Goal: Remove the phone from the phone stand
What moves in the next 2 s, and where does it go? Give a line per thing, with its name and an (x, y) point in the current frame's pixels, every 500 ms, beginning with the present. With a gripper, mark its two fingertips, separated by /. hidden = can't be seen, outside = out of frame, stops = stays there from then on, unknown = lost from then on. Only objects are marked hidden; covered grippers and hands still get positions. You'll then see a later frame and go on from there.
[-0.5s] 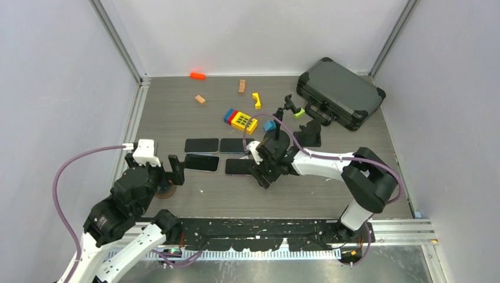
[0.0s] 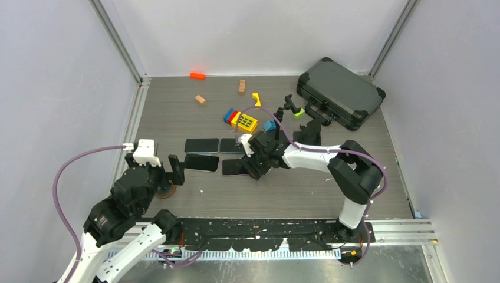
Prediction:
left gripper: (172, 156)/(129, 155) (182, 152)/(139, 149) (194, 149)/(153, 144) (195, 137)/(153, 134) (192, 120)/(146, 121)
right gripper: (255, 178)/(247, 159) (259, 178)/(251, 156) (274, 175)/(294, 174) (300, 165)/(324, 168) (324, 152)/(351, 160)

